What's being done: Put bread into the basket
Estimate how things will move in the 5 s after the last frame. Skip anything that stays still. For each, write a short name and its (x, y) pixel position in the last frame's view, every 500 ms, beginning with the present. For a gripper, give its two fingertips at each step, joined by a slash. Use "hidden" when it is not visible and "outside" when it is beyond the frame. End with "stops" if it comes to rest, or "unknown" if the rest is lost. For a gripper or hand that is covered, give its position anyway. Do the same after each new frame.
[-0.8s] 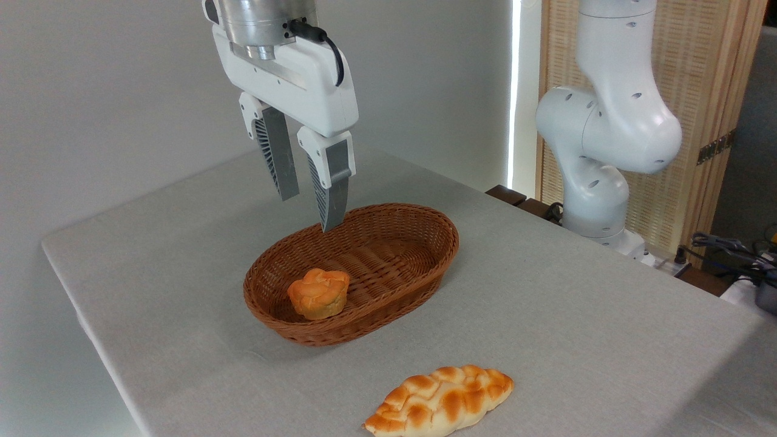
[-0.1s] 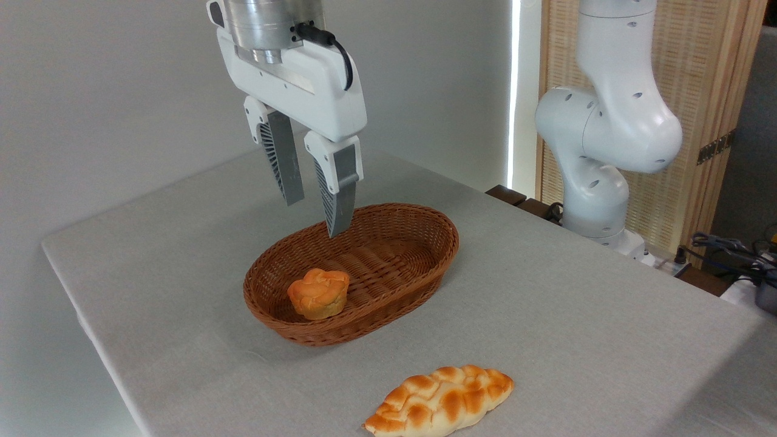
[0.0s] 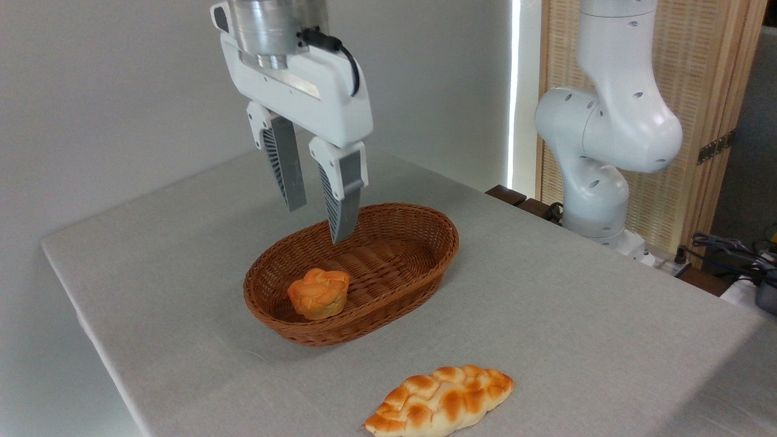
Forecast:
braided bread loaf: (439, 401) (439, 401) (439, 401) (439, 401) (439, 401) (438, 400) (425, 319) (398, 247) (388, 238) (390, 244) (395, 256)
robot gripper: (296, 208)/(341, 239) (364, 276)/(408, 312) (421, 340)/(464, 381) (435, 380)/(476, 422) (436, 384)/(468, 417) (438, 389)/(459, 409) (428, 309)/(442, 321) (400, 237)/(412, 246) (381, 223)/(399, 235) (371, 218)/(400, 239) (353, 205)/(389, 232)

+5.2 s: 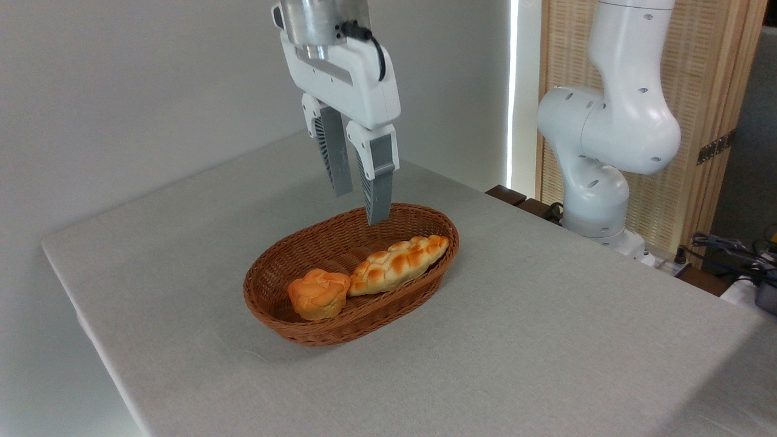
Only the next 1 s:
robot gripper: (342, 194)/(378, 222) (310, 191)/(352, 227) (305, 198)/(348, 228)

